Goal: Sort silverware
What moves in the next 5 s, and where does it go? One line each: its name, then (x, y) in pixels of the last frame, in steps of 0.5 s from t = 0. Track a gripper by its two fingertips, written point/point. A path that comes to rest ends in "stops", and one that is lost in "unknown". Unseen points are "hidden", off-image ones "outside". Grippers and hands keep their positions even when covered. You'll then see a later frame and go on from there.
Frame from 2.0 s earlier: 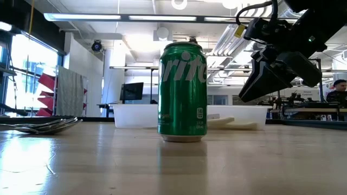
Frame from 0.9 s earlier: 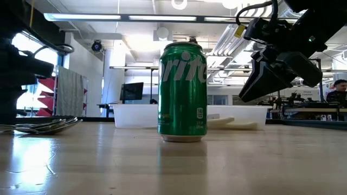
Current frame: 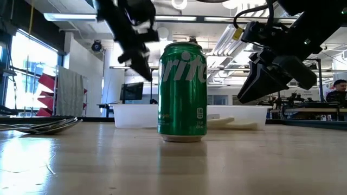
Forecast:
robot's left gripper: (151, 81)/(151, 81) (159, 111)/(159, 111) (159, 112)/(157, 114) (134, 82)/(133, 83) (51, 111)/(51, 110) (36, 120)/(36, 121) (47, 119)/(48, 119) (38, 123)/(39, 124) (46, 117)/(47, 117) (13, 131)/(13, 131) (48, 111)/(48, 111)
robot's right gripper: (241, 101)/(239, 99) (234, 102)/(233, 99) (234, 104)/(233, 102) (250, 106)/(248, 105) (264, 94)/(261, 94) (263, 87)/(260, 87) (263, 87)/(260, 88) stops

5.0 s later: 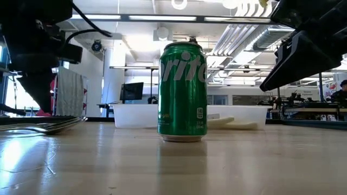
metal fork: (30, 128) (30, 128) (30, 128) (89, 95) (143, 63) hidden hidden hidden hidden hidden hidden
metal fork: (42, 125) (42, 125) (42, 125) (42, 125) (42, 125) (42, 125) (42, 125) (42, 125) (42, 125) (48, 125) (68, 125)
metal spoon: (35, 125) (35, 125) (35, 125) (35, 125) (35, 125) (35, 125) (35, 125) (35, 125) (35, 125) (36, 125) (42, 123)
metal spoon: (31, 127) (31, 127) (31, 127) (31, 127) (31, 127) (31, 127) (31, 127) (31, 127) (31, 127) (33, 124) (43, 113)
metal spoon: (33, 127) (33, 127) (33, 127) (33, 127) (33, 127) (33, 127) (33, 127) (33, 127) (33, 127) (35, 125) (43, 119)
robot's left gripper: (48, 111)/(48, 111) (37, 113)/(35, 111) (22, 138)/(15, 140) (52, 96)/(52, 96) (150, 67)/(150, 67) (163, 109)/(163, 109) (164, 109)/(162, 111) (144, 75)/(143, 79) (53, 104)/(49, 105) (19, 127)/(15, 130) (42, 109)/(42, 109)

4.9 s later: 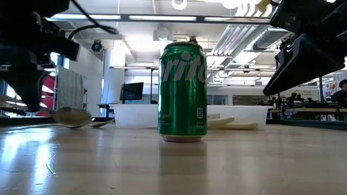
metal spoon: (40, 122) (50, 125) stops
metal spoon: (41, 112) (51, 120) (50, 124) (49, 128) stops
metal spoon: (41, 117) (50, 126) (49, 128) stops
robot's left gripper: (37, 110)/(37, 110) (55, 107)/(54, 107) (64, 102)/(62, 106) (81, 122)/(79, 125) (73, 125)/(71, 126) (75, 119)/(73, 121) (75, 116)/(71, 119) (79, 124)/(75, 128) (78, 122)/(76, 125) (87, 119)/(85, 121) (83, 129)/(81, 132)

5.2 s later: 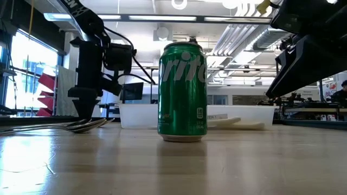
white cutlery tray: (197, 116) (197, 116) (197, 116) (200, 116) (206, 117) (210, 117) stops
metal fork: (73, 124) (94, 90) (151, 103) hidden hidden hidden hidden hidden hidden hidden hidden
robot's left gripper: (83, 129)/(82, 129) (102, 92)/(102, 92) (155, 101)/(155, 101) (171, 113)/(171, 113) (175, 103)/(174, 103) (191, 94)/(191, 94) (187, 99)/(187, 99) (185, 102)/(185, 102) (182, 104)/(180, 106) (184, 101)/(179, 107) (182, 94)/(175, 103)

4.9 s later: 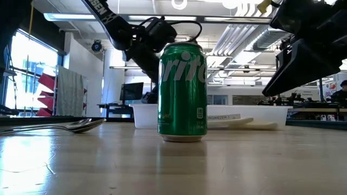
metal spoon: (49, 126) (49, 126) (49, 126) (50, 126) (55, 126) (56, 126) (74, 110) (158, 53) hidden hidden hidden
robot's left gripper: (183, 96)/(176, 104) (162, 62)/(159, 71) (79, 87)/(81, 87) (52, 122)/(55, 124) (61, 114)/(65, 114) (59, 128)/(61, 129) (76, 110)/(76, 110) (160, 55)/(160, 55) (176, 101)/(176, 101) (179, 105)/(178, 106) (148, 88)/(147, 89)
robot's right gripper: (267, 94)/(264, 94) (271, 97)/(267, 97) (274, 98)/(270, 99) (274, 98)/(270, 99) (274, 98)/(270, 99) (274, 98)/(270, 99) (272, 97)/(268, 97) (269, 96)/(266, 96) (269, 96)/(266, 96) (271, 97)/(267, 97) (272, 98)/(268, 98)

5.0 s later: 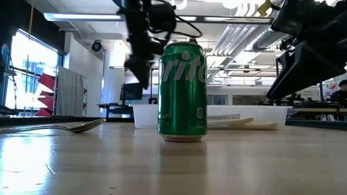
metal spoon: (51, 128) (51, 128) (51, 128) (57, 125) (114, 77) hidden hidden hidden hidden hidden hidden
robot's left gripper: (148, 88)/(147, 89) (48, 106)/(44, 106) (44, 130)/(37, 132) (57, 130)/(56, 130) (112, 72)/(112, 72) (175, 74)/(175, 74) (174, 107)/(174, 107) (167, 106)/(166, 108) (119, 87)/(119, 87) (75, 108)/(73, 108) (78, 123)/(78, 121)

